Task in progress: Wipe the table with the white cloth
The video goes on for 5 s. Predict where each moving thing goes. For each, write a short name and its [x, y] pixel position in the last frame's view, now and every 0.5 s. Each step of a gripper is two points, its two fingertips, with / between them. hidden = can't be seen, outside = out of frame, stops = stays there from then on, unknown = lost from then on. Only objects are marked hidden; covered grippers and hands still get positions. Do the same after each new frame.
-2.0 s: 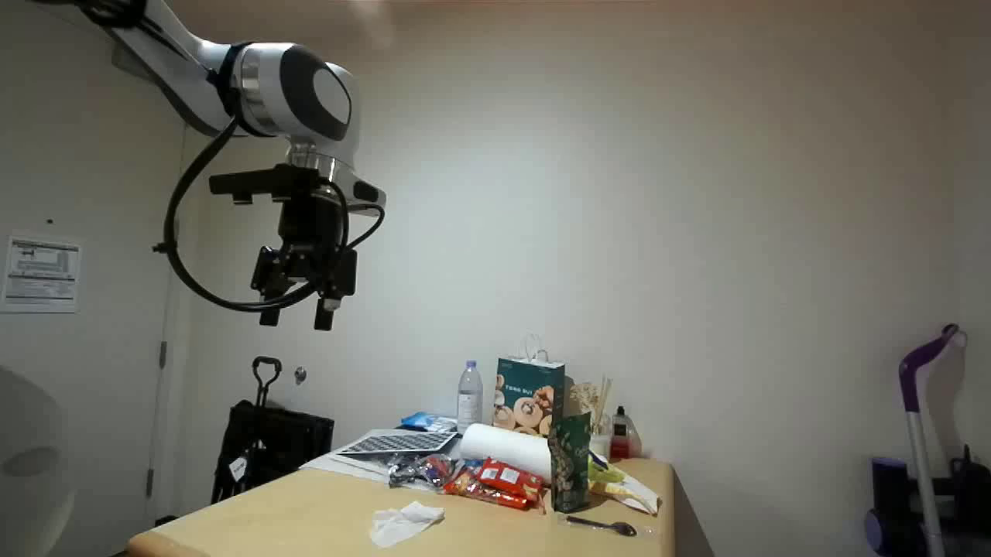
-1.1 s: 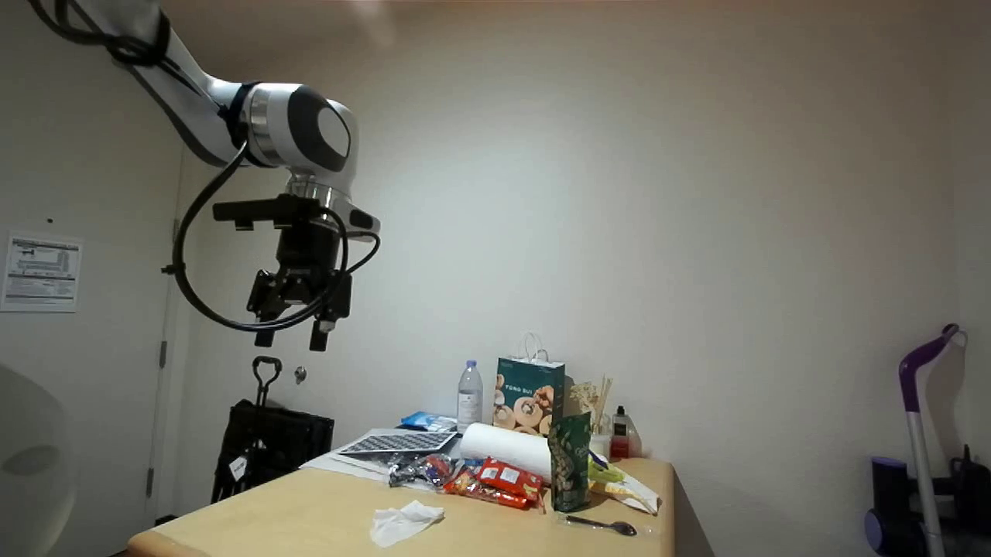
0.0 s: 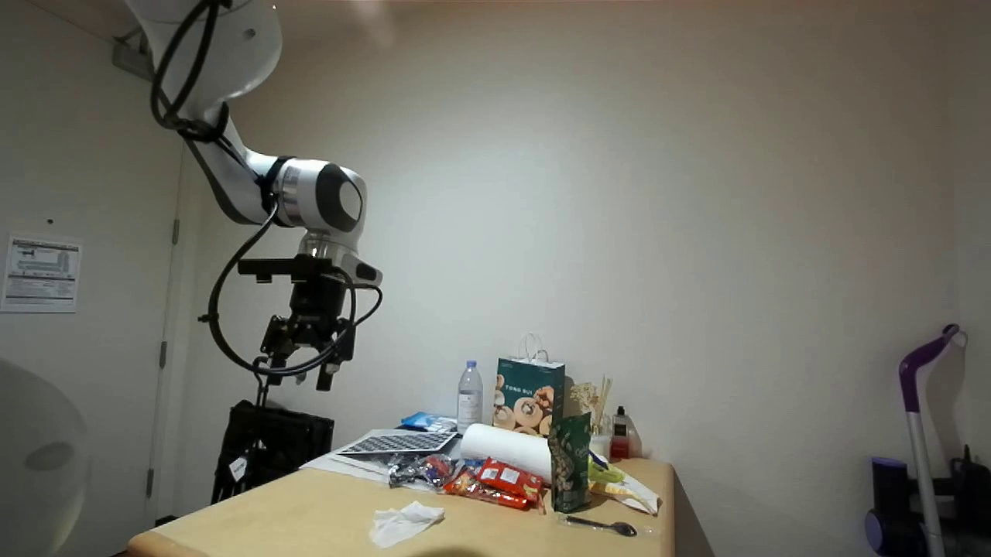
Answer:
gripper: [321, 390]/[276, 386] [347, 450]/[296, 444] [345, 450]/[296, 442] [316, 492]/[275, 482] [328, 487]/[290, 476] [380, 468]/[346, 461] [389, 468]/[356, 462] [413, 478]/[382, 472] [414, 492]/[384, 485] [402, 495]/[375, 486] [408, 501]/[389, 488]

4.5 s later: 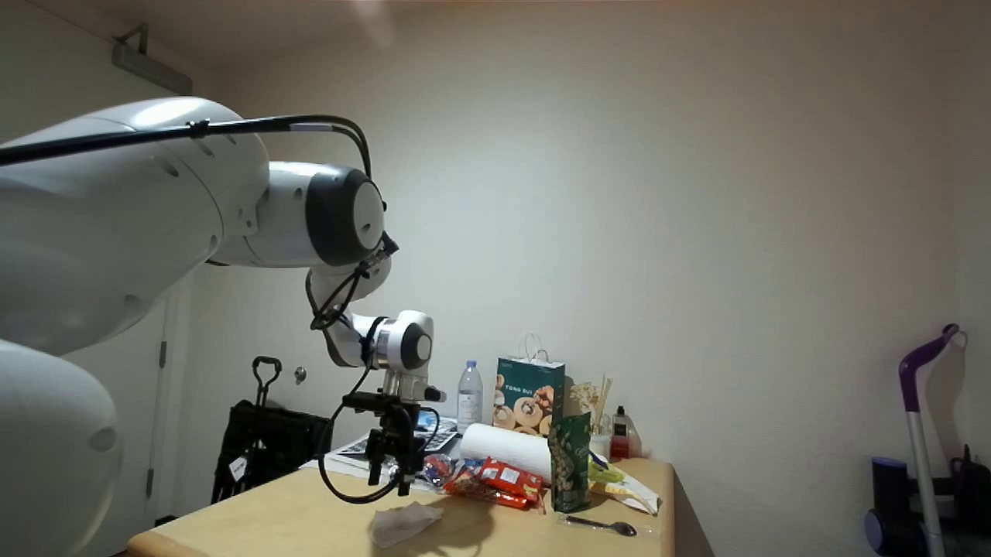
white cloth: [404, 523] [404, 523] [404, 523] [404, 523] [404, 523] [404, 523] [403, 524] [388, 534] [388, 537] [422, 536] [429, 536]
gripper: [402, 496]/[375, 487] [407, 500]/[387, 487] [400, 524]/[386, 509] [385, 531]/[378, 524] [385, 530]/[375, 520] [395, 523]/[382, 508] [406, 529]/[400, 521] [388, 536]/[387, 535] [384, 542]/[384, 542] [425, 536]/[425, 536] [426, 537]/[425, 537]

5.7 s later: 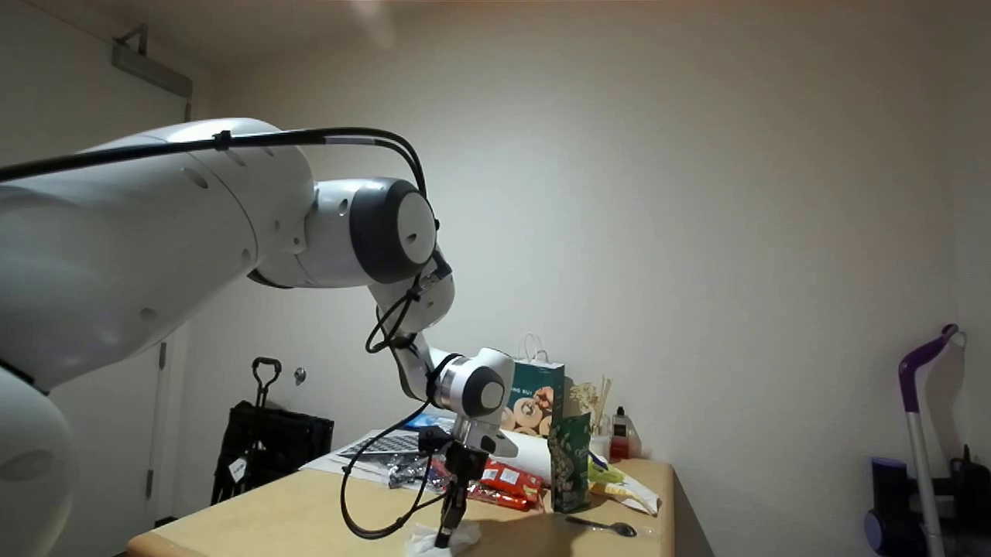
white cloth: [441, 540] [444, 540] [483, 549] [520, 555] [551, 555] [601, 555] hidden hidden hidden hidden hidden
gripper: [441, 547]/[441, 547] [444, 548]/[444, 548] outside outside outside outside outside outside outside outside outside

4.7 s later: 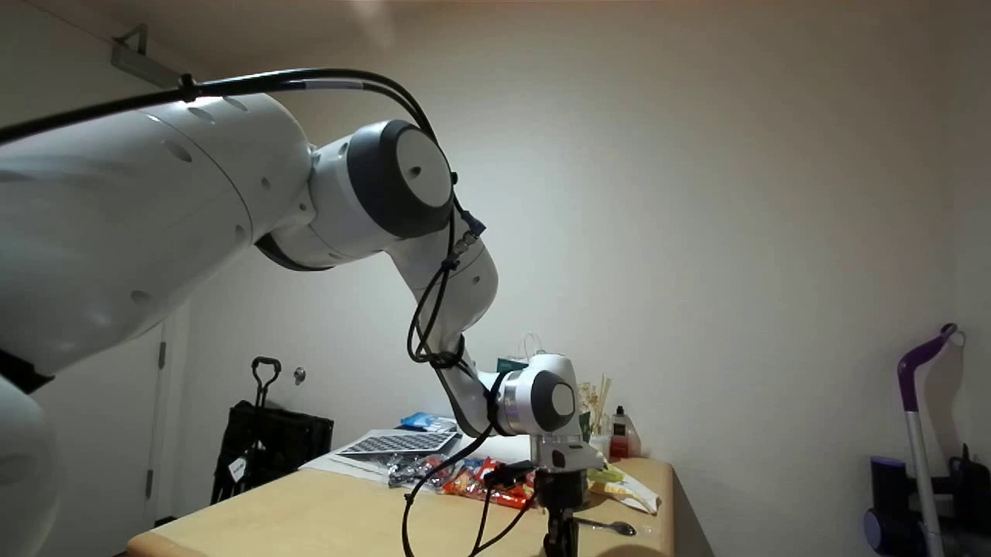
white cloth: hidden hidden hidden [441, 552] [429, 550] [391, 546] [351, 542] [358, 541] [392, 544] [427, 546] [459, 551]
gripper: outside outside outside outside outside outside [367, 553]/[367, 553] [324, 541]/[324, 541] [398, 548]/[397, 548] outside outside

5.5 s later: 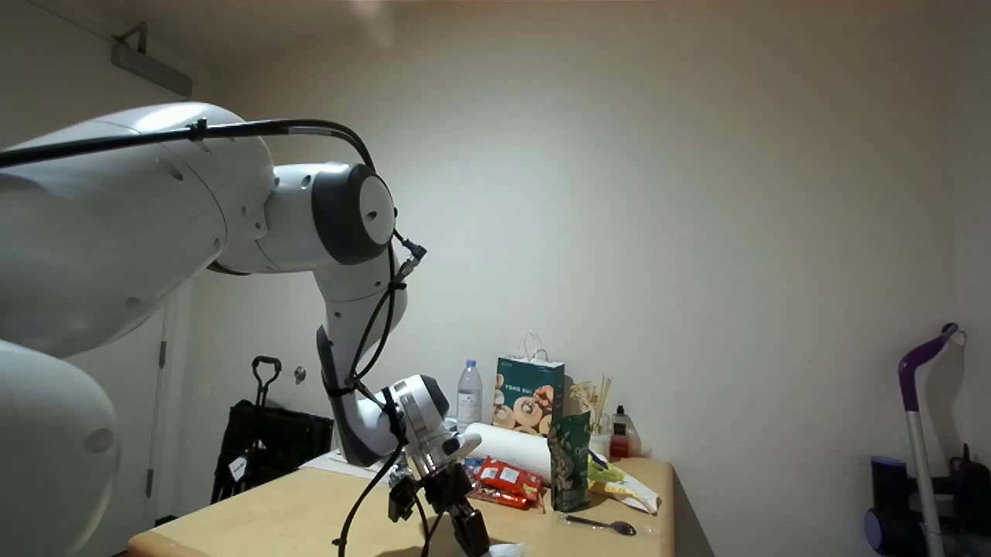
white cloth: [494, 555] hidden hidden hidden hidden hidden [505, 555] [500, 555] [473, 550] [479, 545] [496, 543]
gripper: outside outside outside outside outside outside outside outside outside [490, 554]/[490, 554] [498, 539]/[498, 540]

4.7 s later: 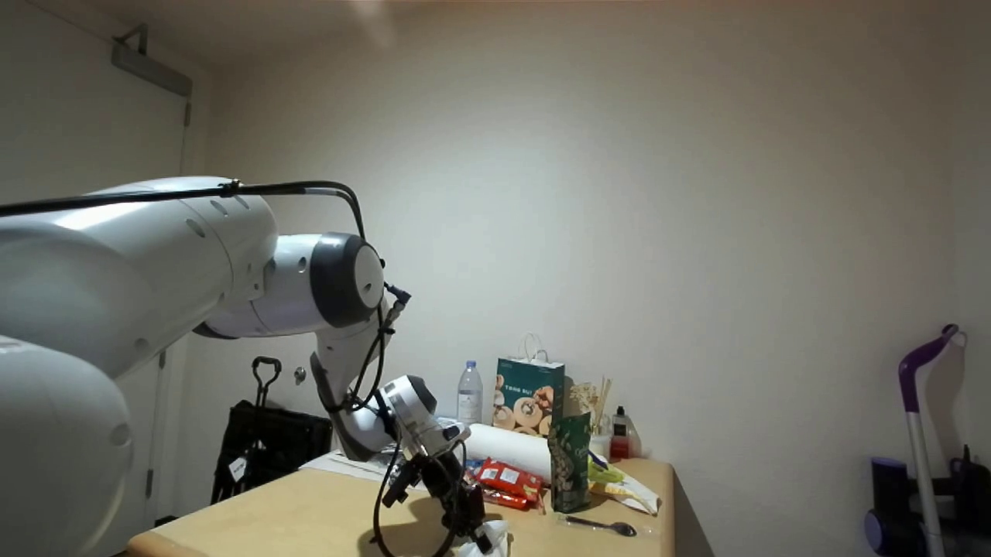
white cloth: [483, 543] [502, 543] [506, 543] [506, 550] [505, 551] [482, 545] [456, 539] [430, 532] [403, 526] [382, 518] [373, 509]
gripper: [488, 550]/[488, 550] [507, 538]/[506, 538] [506, 542]/[506, 542] [511, 548]/[511, 549] [511, 548]/[510, 548] [499, 546]/[498, 547] [447, 541]/[447, 542] [427, 533]/[426, 533] [387, 521]/[384, 526] [397, 491]/[382, 518] [403, 459]/[378, 500]

